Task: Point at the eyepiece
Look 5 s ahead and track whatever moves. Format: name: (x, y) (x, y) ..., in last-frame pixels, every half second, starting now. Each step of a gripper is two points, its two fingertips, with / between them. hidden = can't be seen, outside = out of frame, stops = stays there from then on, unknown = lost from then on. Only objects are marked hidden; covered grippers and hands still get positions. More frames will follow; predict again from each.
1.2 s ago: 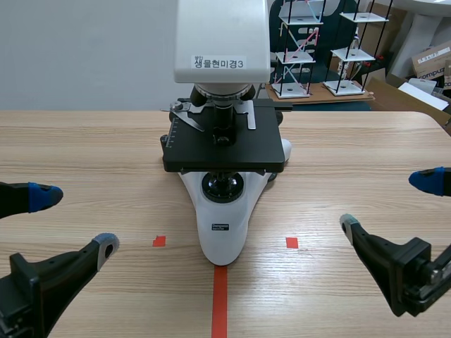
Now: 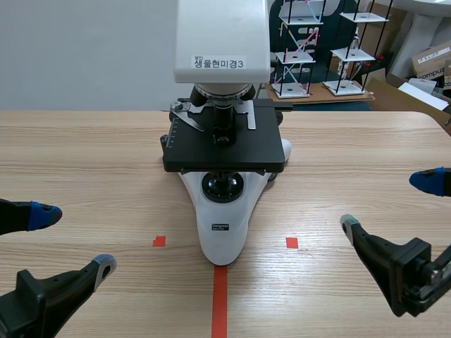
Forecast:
robot's right gripper: (357, 224)/(421, 184) (356, 219)/(421, 179) (367, 212)/(403, 188) (405, 88)/(405, 88) outside outside outside outside outside stops

